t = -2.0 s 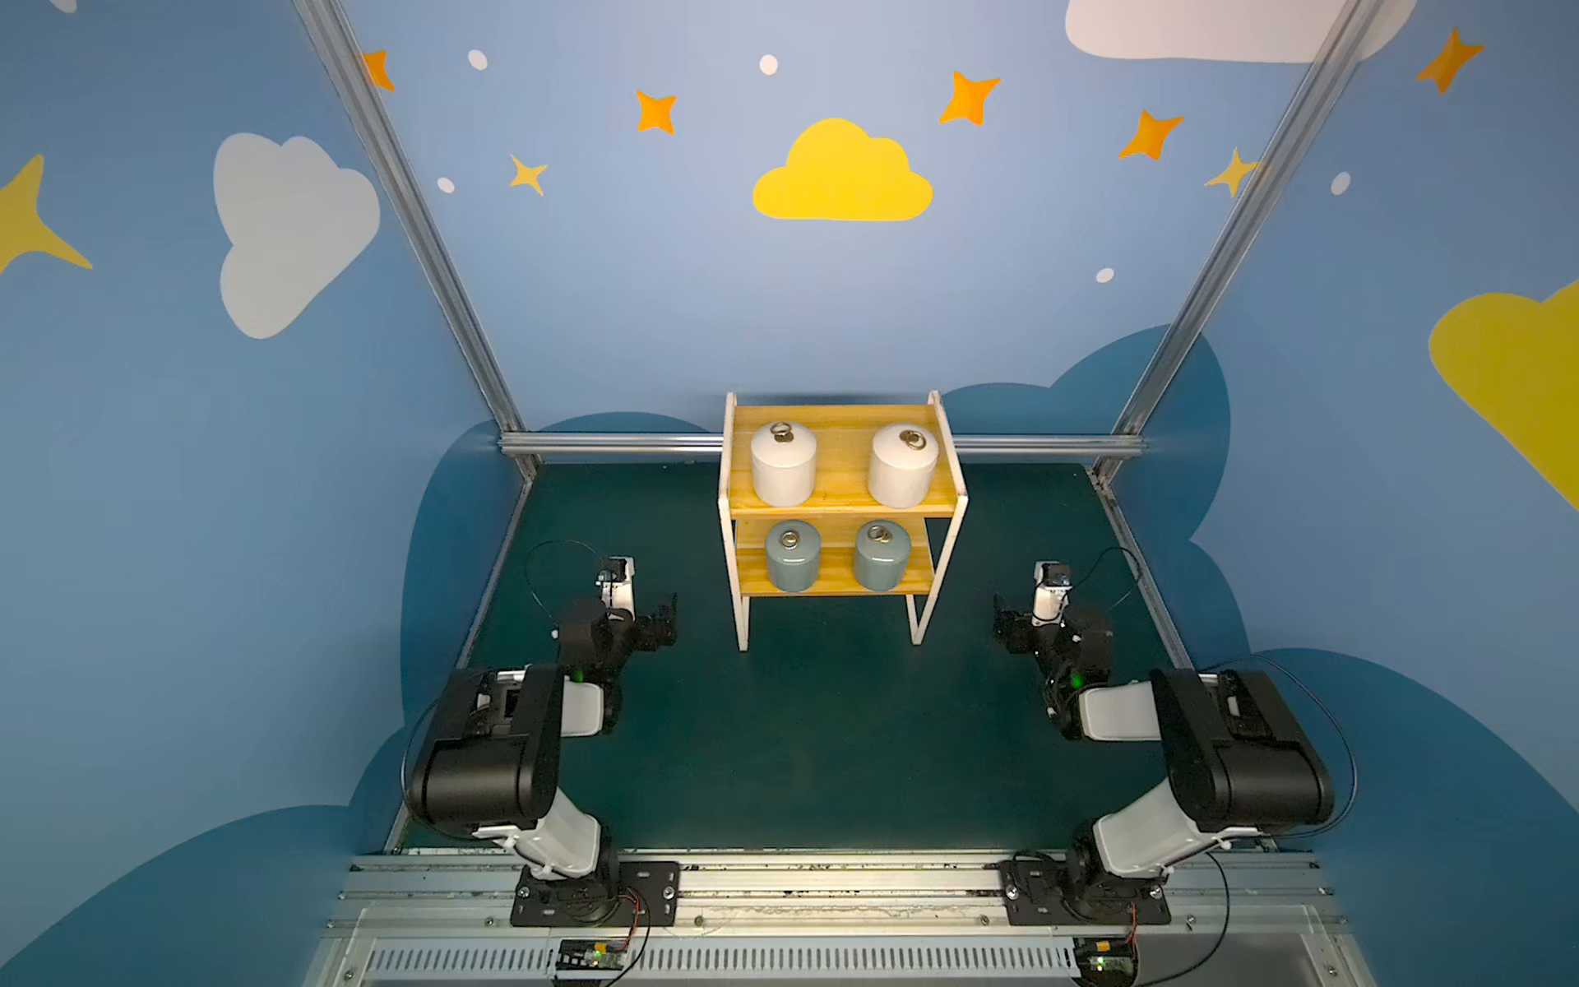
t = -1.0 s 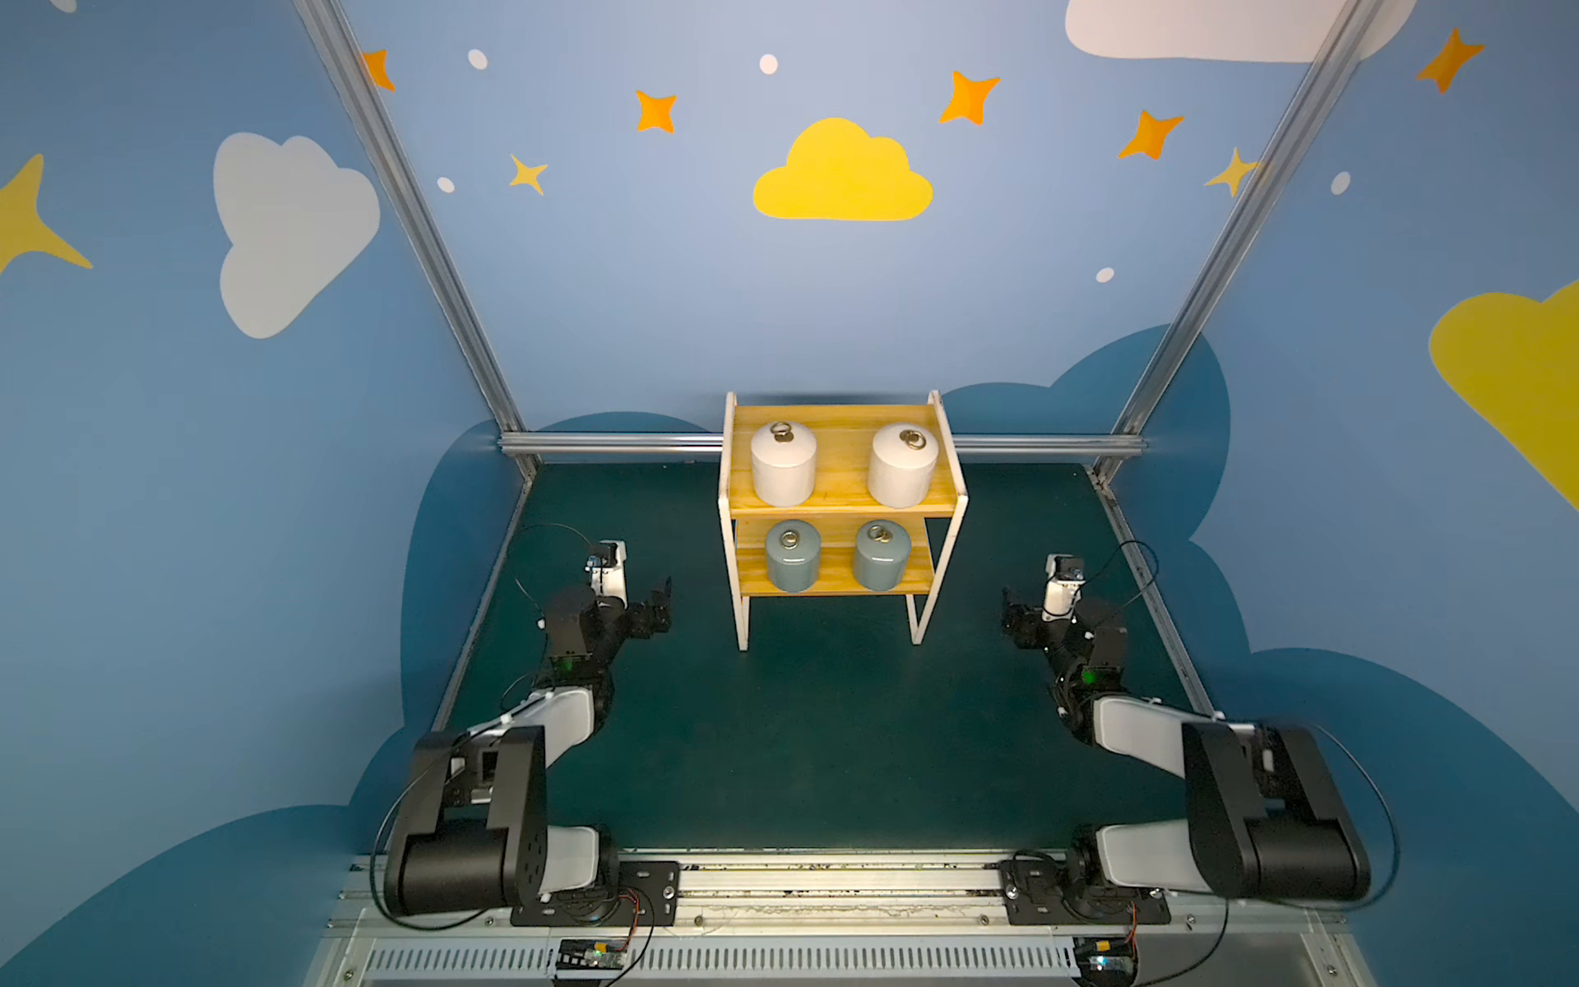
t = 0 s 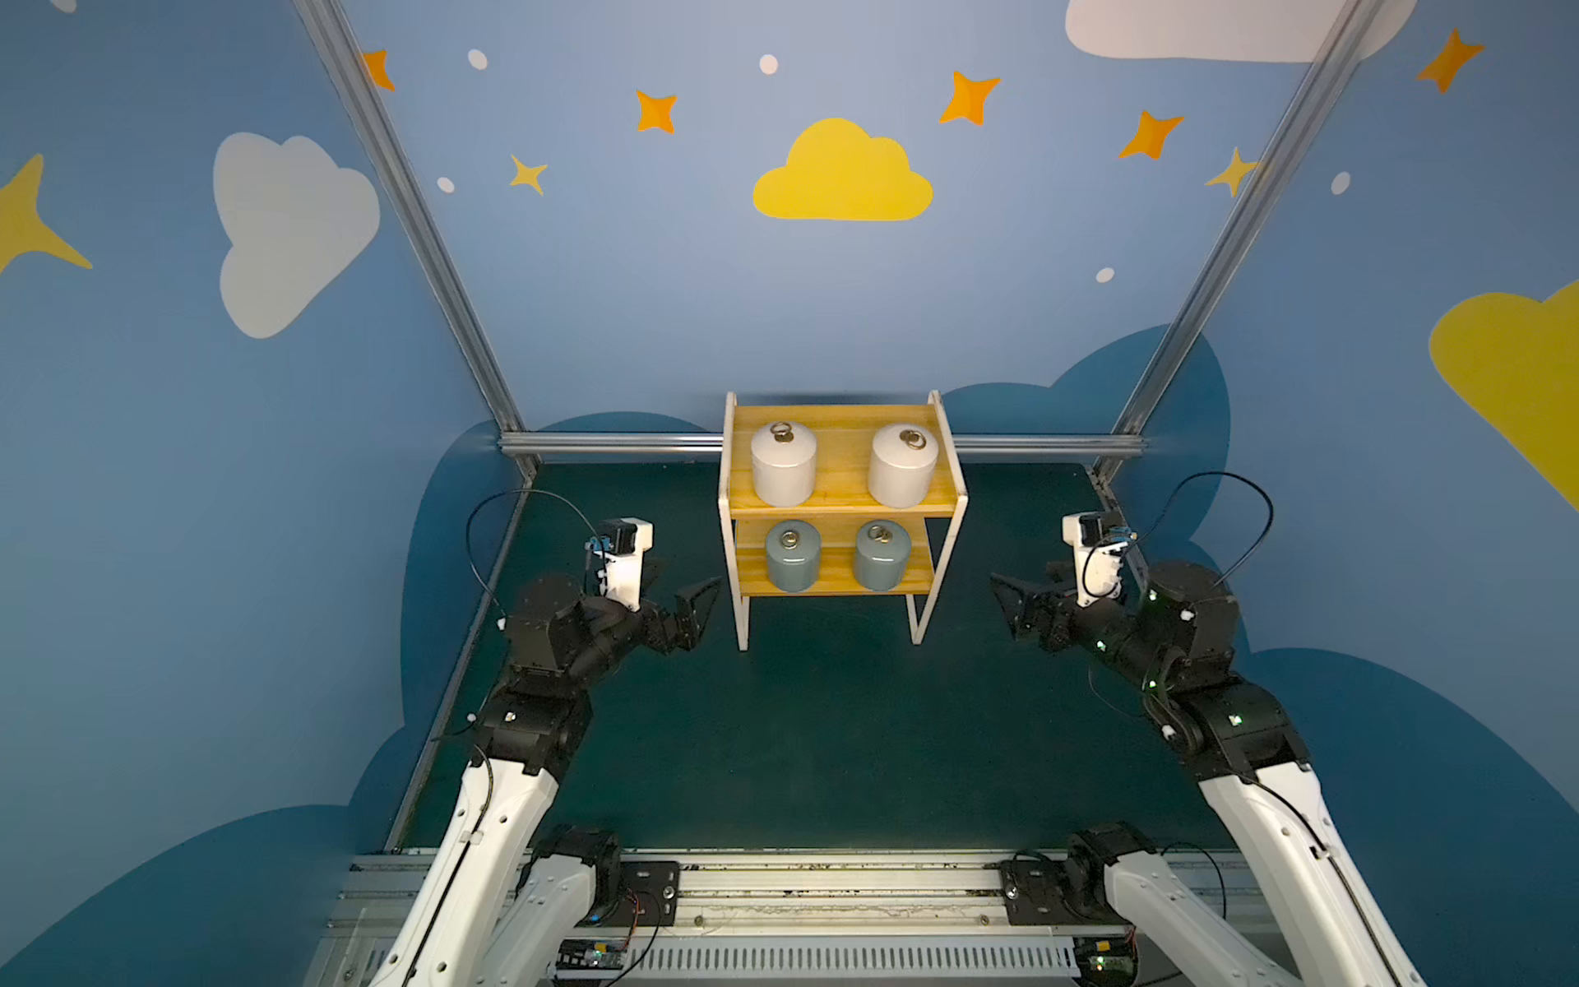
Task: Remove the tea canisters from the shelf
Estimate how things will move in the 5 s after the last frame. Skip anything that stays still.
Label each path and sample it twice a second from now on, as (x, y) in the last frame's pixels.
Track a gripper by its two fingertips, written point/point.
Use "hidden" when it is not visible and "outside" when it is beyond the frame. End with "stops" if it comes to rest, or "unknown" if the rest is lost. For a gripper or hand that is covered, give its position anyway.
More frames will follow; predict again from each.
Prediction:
left gripper: (720, 577)/(659, 565) (735, 559)/(676, 533) (739, 554)/(680, 528) (742, 551)/(682, 528) (747, 555)/(688, 531) stops
right gripper: (989, 577)/(1049, 565) (959, 563)/(1015, 542) (915, 539)/(975, 518) (882, 503)/(946, 490) (864, 479)/(930, 469) (864, 466)/(930, 459) (861, 456)/(928, 452) (859, 454)/(928, 451) (857, 451)/(928, 450) (855, 451)/(927, 450) (855, 471)/(926, 463)

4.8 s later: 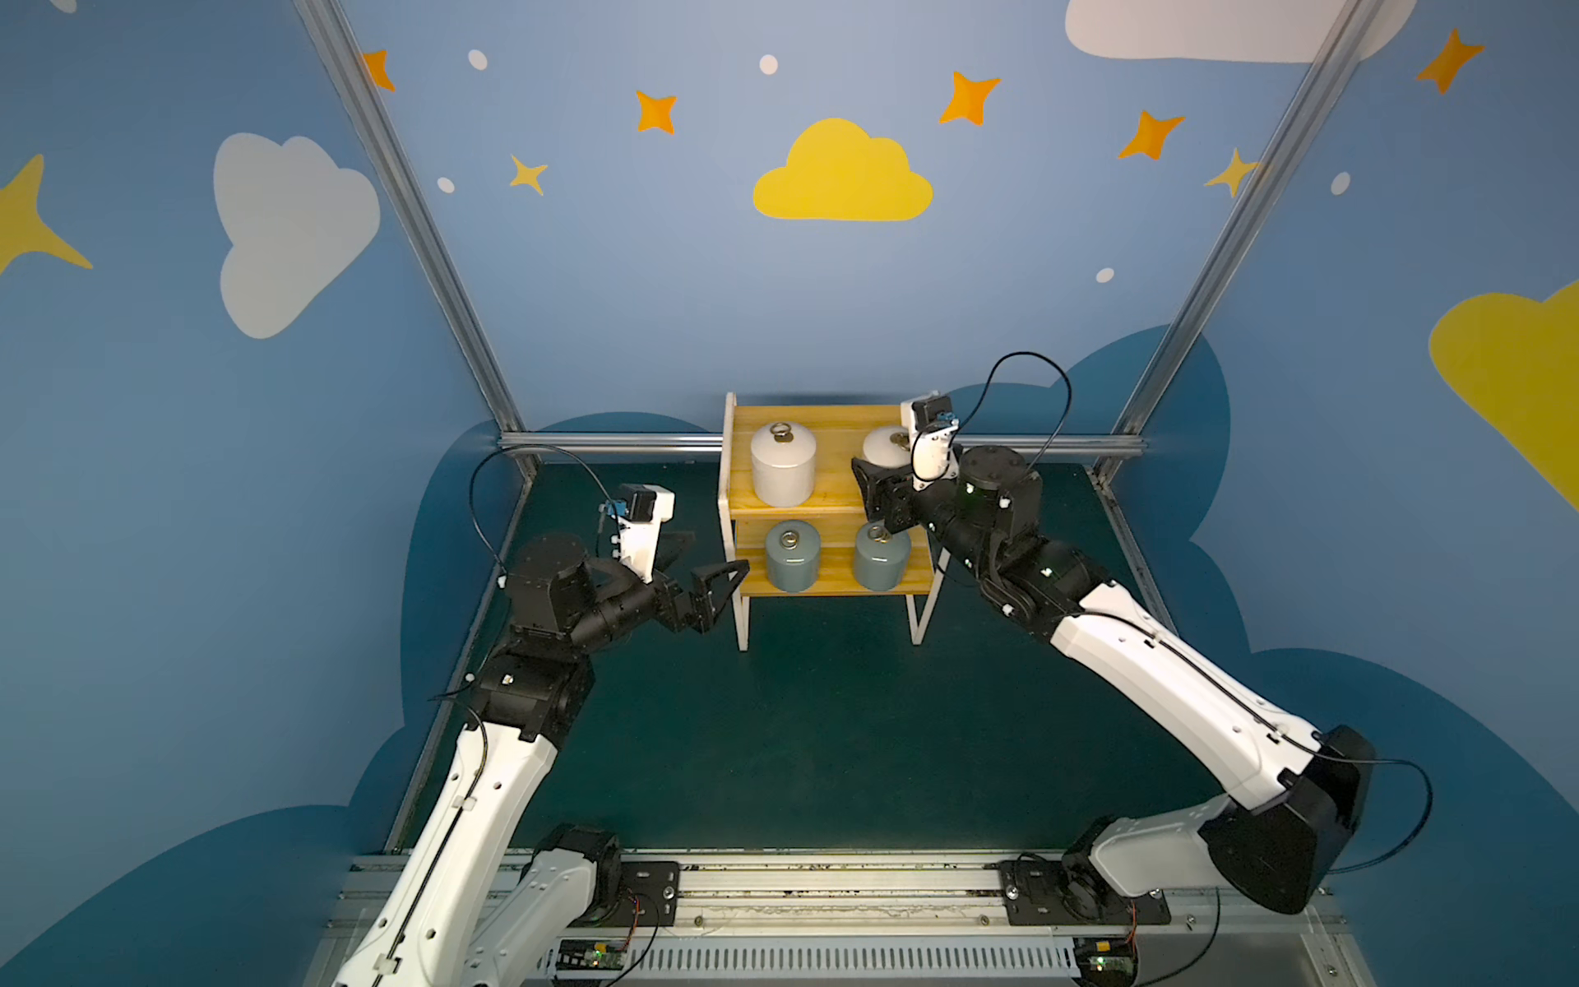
white tea canister: (893, 466) (905, 493) (908, 577) (925, 653) (944, 701) (956, 715) (965, 723) stops
right gripper: (851, 459)/(923, 454) (861, 496)/(933, 481) (866, 585)/(938, 563) (888, 662)/(952, 638) (916, 715)/(969, 684) (929, 725)/(983, 700) (938, 733)/(992, 710) (933, 735)/(989, 713) stops

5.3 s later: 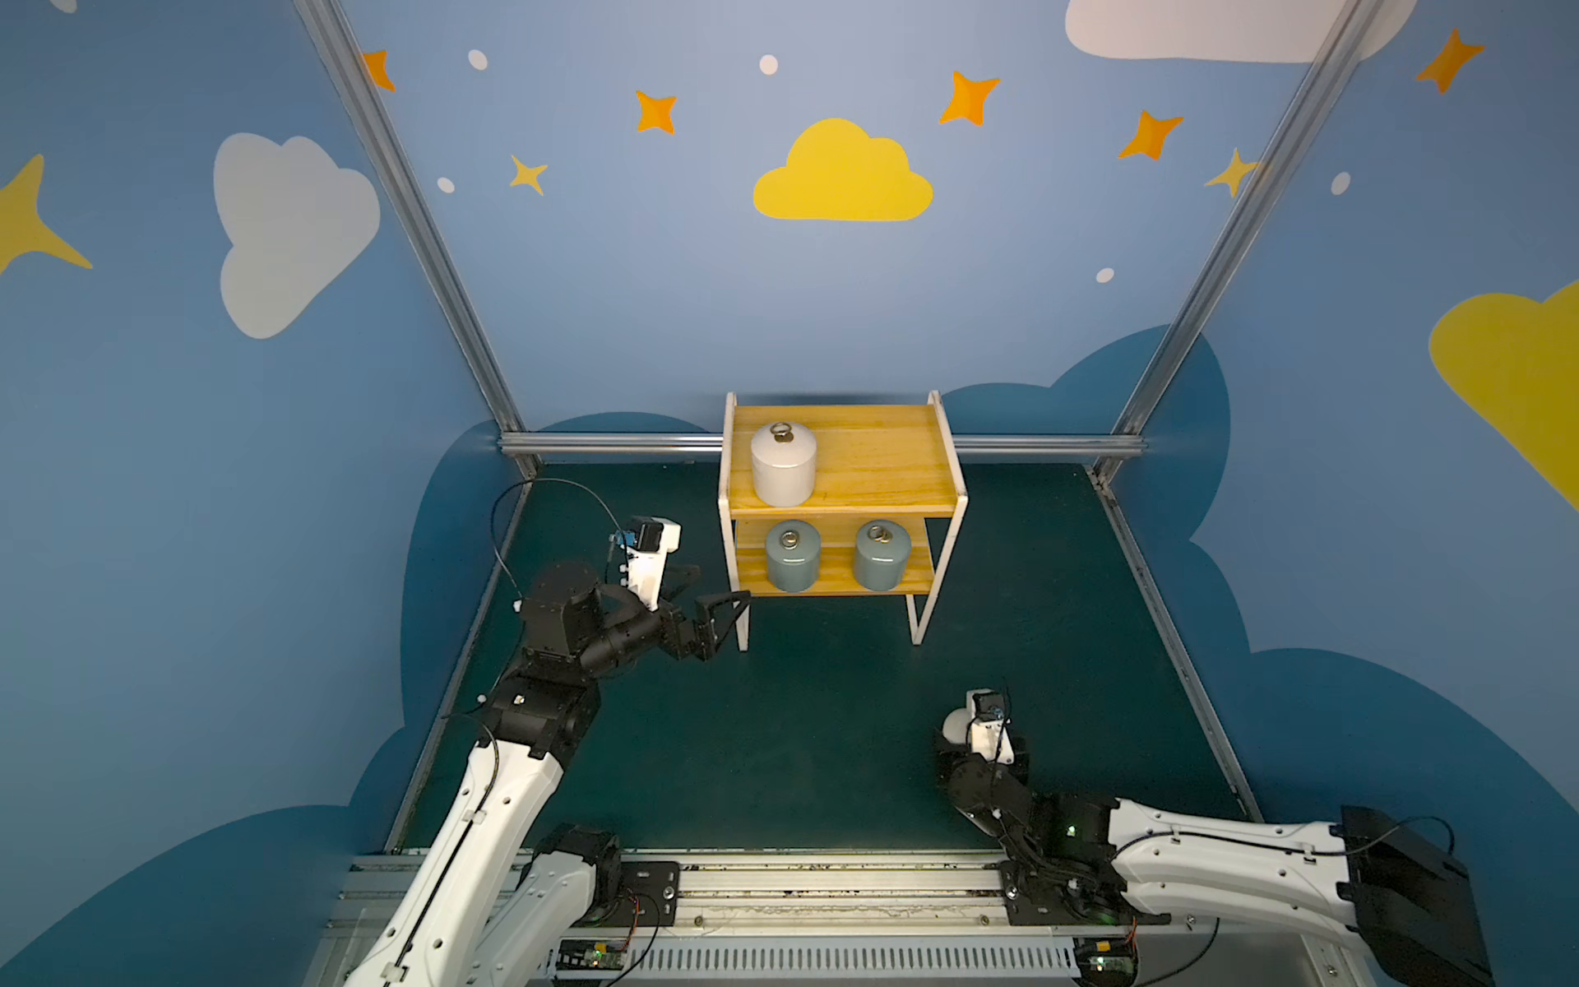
left gripper: (753, 592)/(698, 568) (753, 592)/(698, 568) (753, 592)/(698, 568) (753, 590)/(698, 564) (761, 558)/(705, 530) (774, 510)/(716, 481) (793, 483)/(738, 444) (804, 474)/(750, 437) (816, 472)/(764, 436) (823, 466)/(771, 434) (827, 466)/(774, 436)
right gripper: (935, 740)/(994, 728) (932, 735)/(999, 726) (929, 724)/(999, 714) (929, 699)/(995, 688) (938, 672)/(999, 663) (950, 653)/(1008, 645) (947, 644)/(1007, 636) (947, 639)/(1007, 631) stops

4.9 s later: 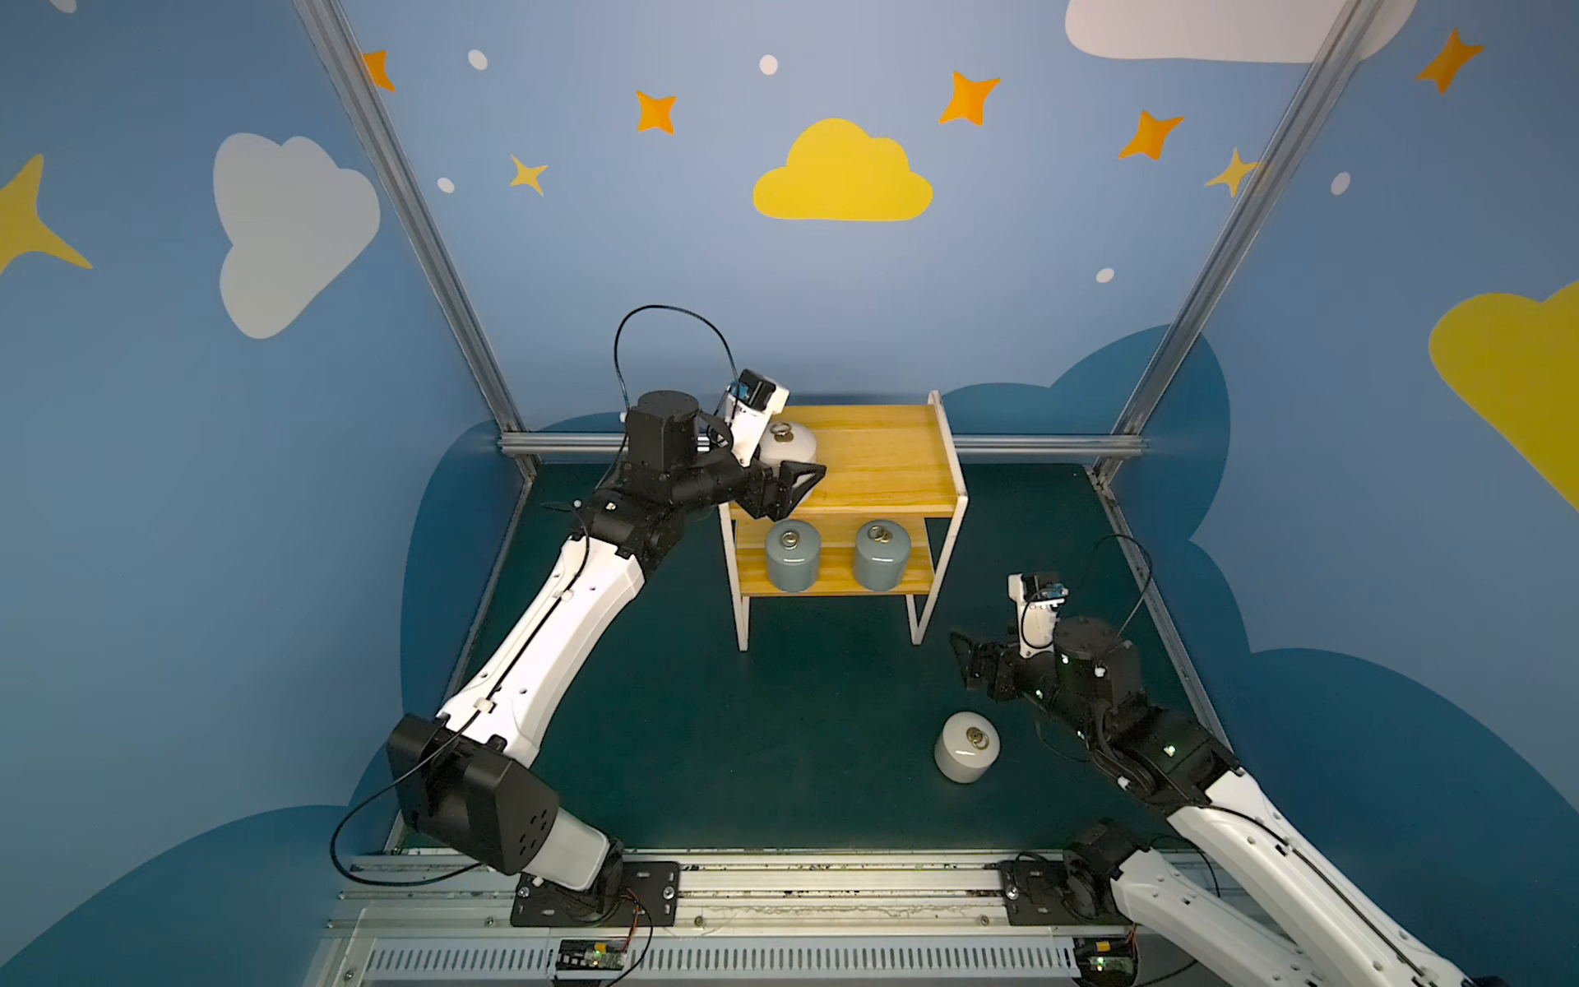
white tea canister: (782, 464) (794, 476) (829, 546) (862, 665) (878, 715) (894, 737) (903, 748) stops
left gripper: (826, 466)/(775, 434) (836, 482)/(779, 454) (871, 562)/(815, 526) (894, 686)/(847, 647) (904, 733)/(863, 697) (919, 754)/(882, 720) (927, 767)/(894, 731) (928, 770)/(896, 733) (925, 770)/(896, 733) (915, 780)/(899, 728) (908, 787)/(901, 723)
right gripper: (950, 632)/(1012, 624) (955, 626)/(1016, 622) (967, 610)/(1025, 612) (983, 601)/(1038, 606) (985, 606)/(1041, 610) stops

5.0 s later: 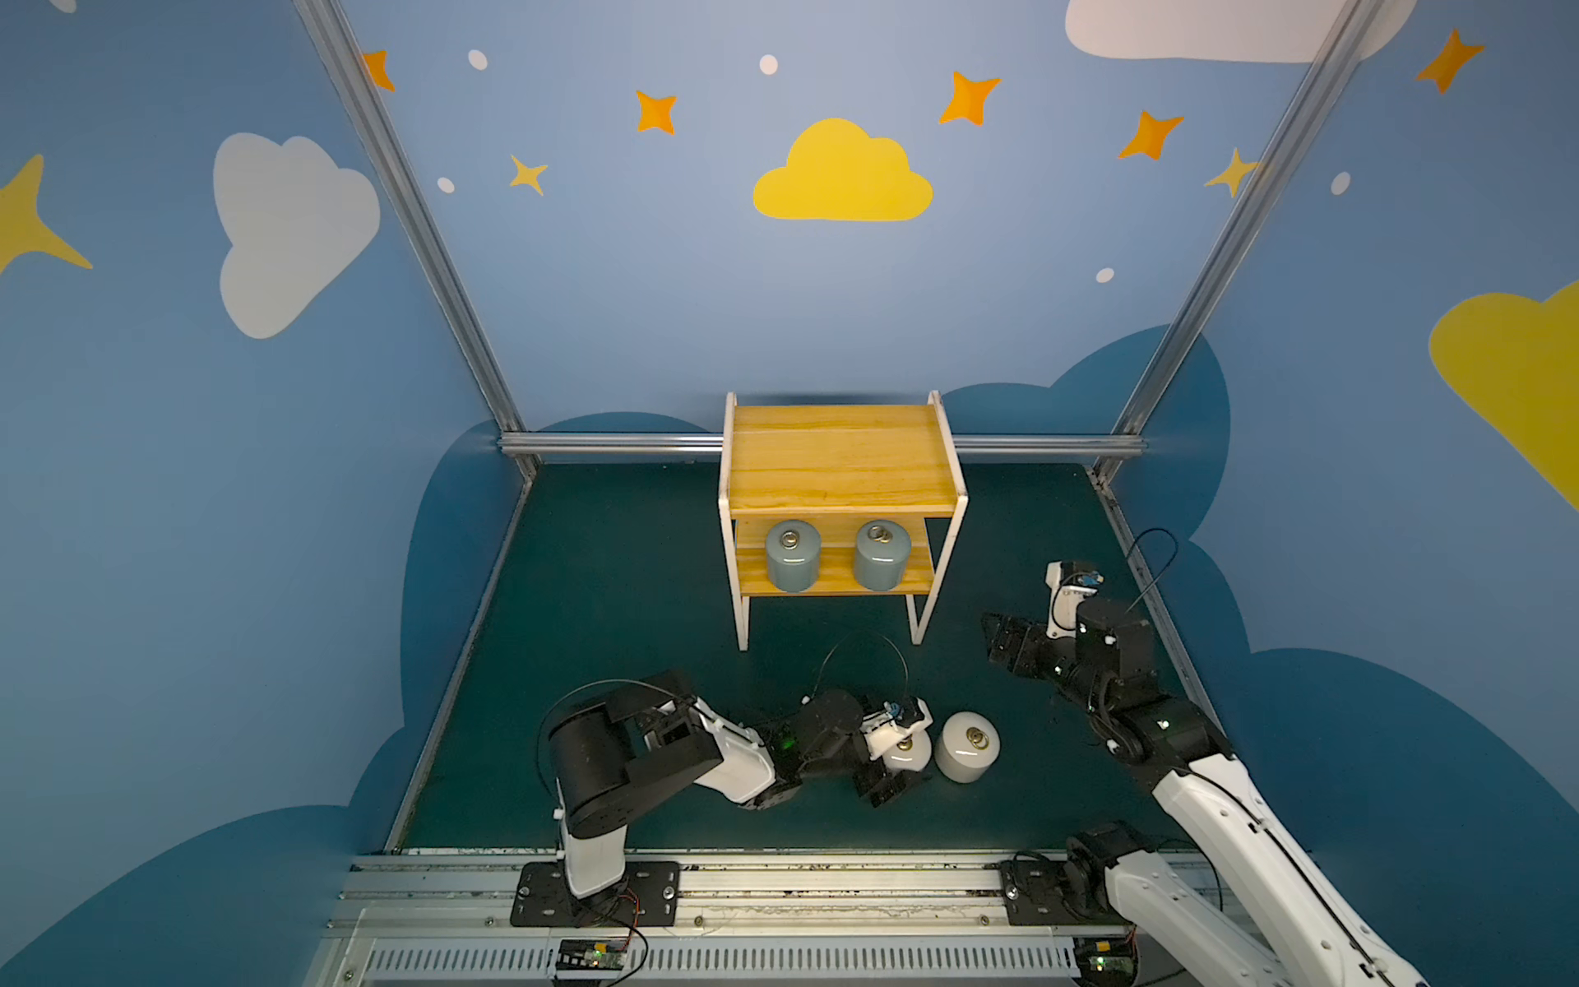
left gripper: (908, 787)/(901, 723) (908, 787)/(901, 723) (918, 775)/(908, 711) (916, 724)/(887, 671) (844, 642)/(785, 614) (802, 642)/(738, 617) stops
right gripper: (982, 614)/(1039, 617) (982, 614)/(1039, 617) (977, 609)/(1034, 612) (931, 647)/(990, 637) (871, 651)/(935, 639) (844, 609)/(908, 602) (841, 590)/(905, 585) (841, 583)/(905, 578) (843, 576)/(907, 571) stops

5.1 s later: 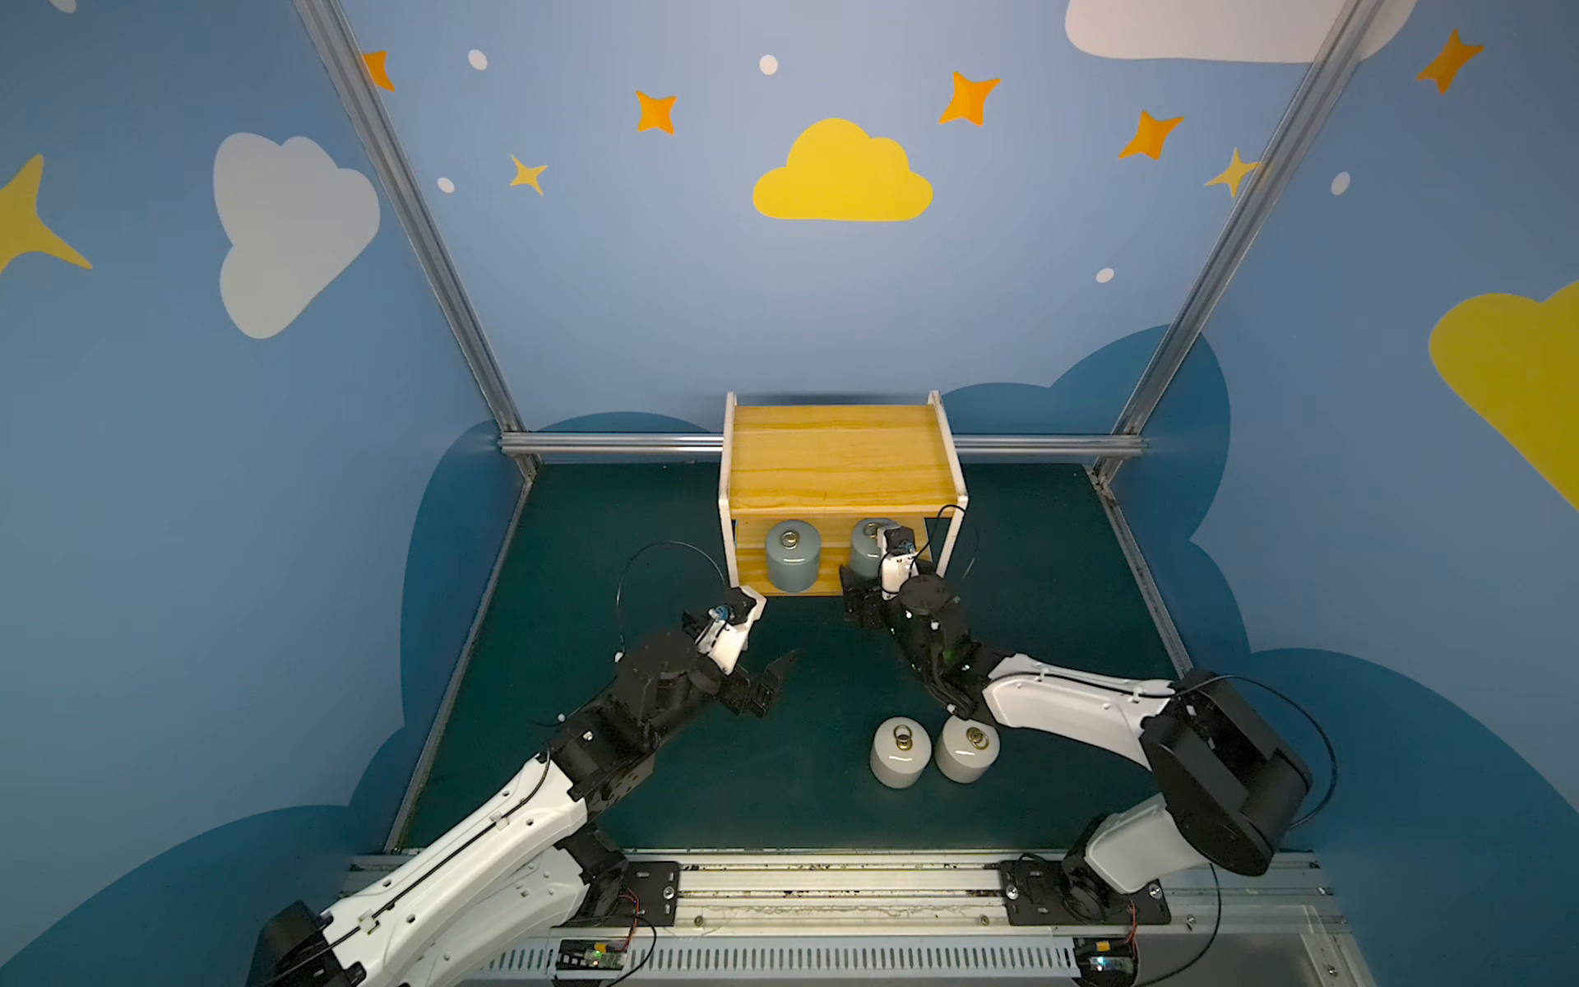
blue-grey tea canister: (876, 553) (876, 553) (875, 553) (870, 555) (864, 575) (846, 624) (832, 661) (809, 693) (809, 713) (812, 723) (817, 728)
left gripper: (797, 649)/(733, 622) (797, 649)/(733, 622) (797, 649)/(733, 622) (797, 649)/(733, 622) (797, 649)/(733, 622) (794, 646)/(728, 622) (785, 639)/(718, 619) (767, 632)/(701, 617) stops
right gripper: (839, 565)/(905, 563) (839, 560)/(905, 560) (843, 558)/(903, 558) (838, 563)/(900, 560) (834, 587)/(894, 580) (817, 639)/(876, 629) (802, 681)/(861, 669) (780, 716)/(839, 701) (781, 734)/(839, 723) (782, 743)/(841, 735) (787, 748)/(846, 740)

